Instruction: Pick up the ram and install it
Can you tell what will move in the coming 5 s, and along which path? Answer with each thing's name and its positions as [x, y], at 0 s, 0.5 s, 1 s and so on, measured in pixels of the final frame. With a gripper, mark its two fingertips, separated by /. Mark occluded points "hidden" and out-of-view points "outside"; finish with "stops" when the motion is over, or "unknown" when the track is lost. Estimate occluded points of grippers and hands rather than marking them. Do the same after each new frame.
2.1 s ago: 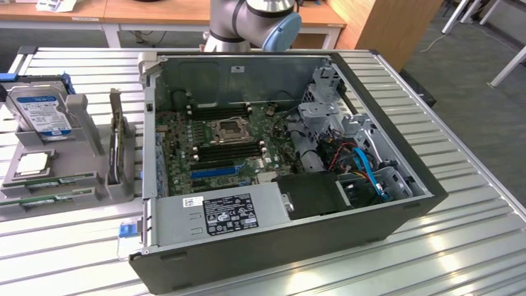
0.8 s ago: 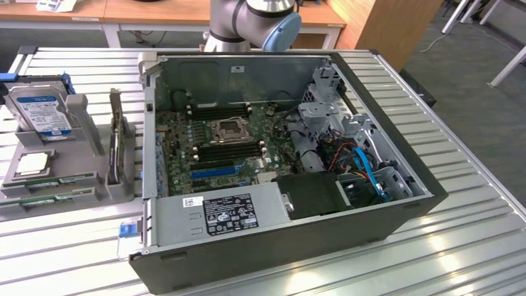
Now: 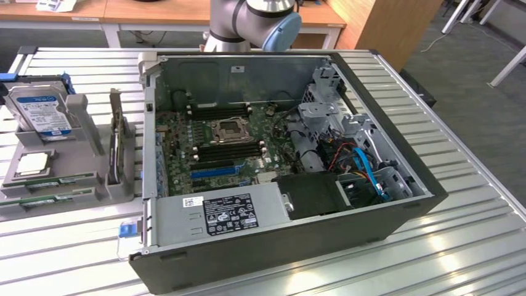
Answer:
black robot gripper: [1, 104]/[2, 99] [1, 104]/[3, 100] [2, 104]/[4, 100] [3, 105]/[5, 101] [5, 110]/[7, 106] [7, 115]/[10, 111] [9, 120]/[12, 116] [11, 124]/[14, 120] [12, 127]/[16, 123] stops

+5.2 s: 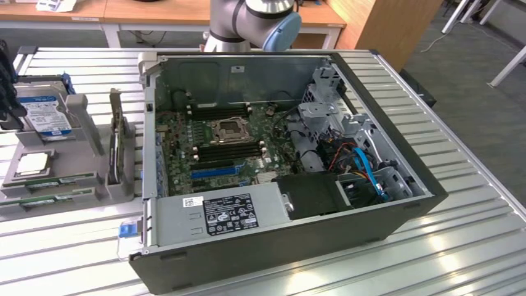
black robot gripper: [12, 129]/[16, 125] [12, 130]/[16, 126] [12, 132]/[15, 128] [11, 133]/[14, 129] [11, 134]/[14, 130] [11, 135]/[14, 131] [12, 137]/[15, 133] [13, 140]/[16, 136] [16, 143]/[19, 139] [19, 145]/[21, 141] [21, 148]/[24, 144]

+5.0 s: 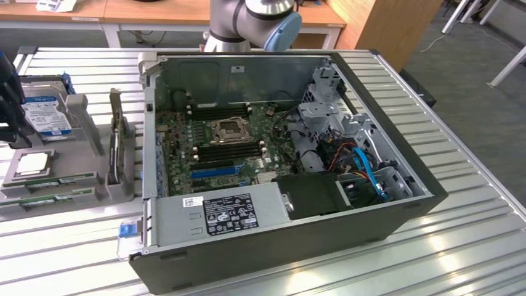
black robot gripper: [21, 148]/[24, 144] [24, 151]/[26, 147] [26, 154]/[29, 150] [29, 157]/[31, 152] [31, 160]/[33, 155] [33, 162]/[35, 157] [34, 164]/[36, 159] stops

